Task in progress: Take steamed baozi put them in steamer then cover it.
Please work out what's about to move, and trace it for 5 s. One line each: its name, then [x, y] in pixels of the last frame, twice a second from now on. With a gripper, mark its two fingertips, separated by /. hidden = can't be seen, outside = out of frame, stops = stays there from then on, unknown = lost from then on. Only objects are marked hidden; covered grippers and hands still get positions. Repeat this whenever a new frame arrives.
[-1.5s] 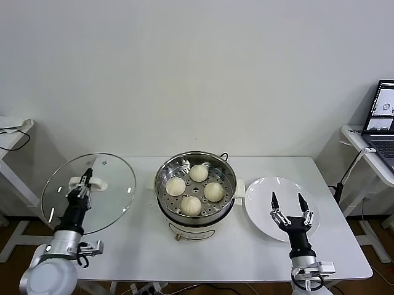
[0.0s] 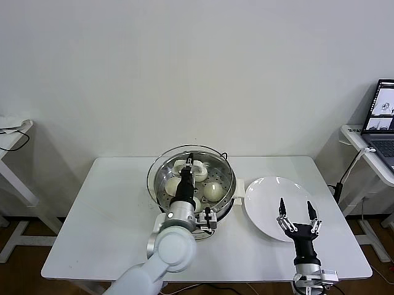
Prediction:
robot's left gripper: [191, 151]/[191, 154] [196, 152]/[196, 155] [199, 154]/[199, 156] [198, 155]/[198, 157] [197, 156]/[197, 159] [198, 157]/[198, 160] [197, 156]/[197, 161] [195, 157]/[196, 173] [178, 155]/[185, 173] [128, 165]/[154, 178] [111, 179]/[141, 187]
robot's right gripper: [310, 201]/[284, 198] [309, 202]/[282, 199] [308, 202]/[282, 200] [307, 202]/[281, 199] [306, 202]/[280, 199] [307, 201]/[280, 199] [307, 200]/[280, 198] [305, 199]/[279, 197] [308, 198]/[281, 196] [314, 193]/[286, 192] [313, 191]/[284, 191]

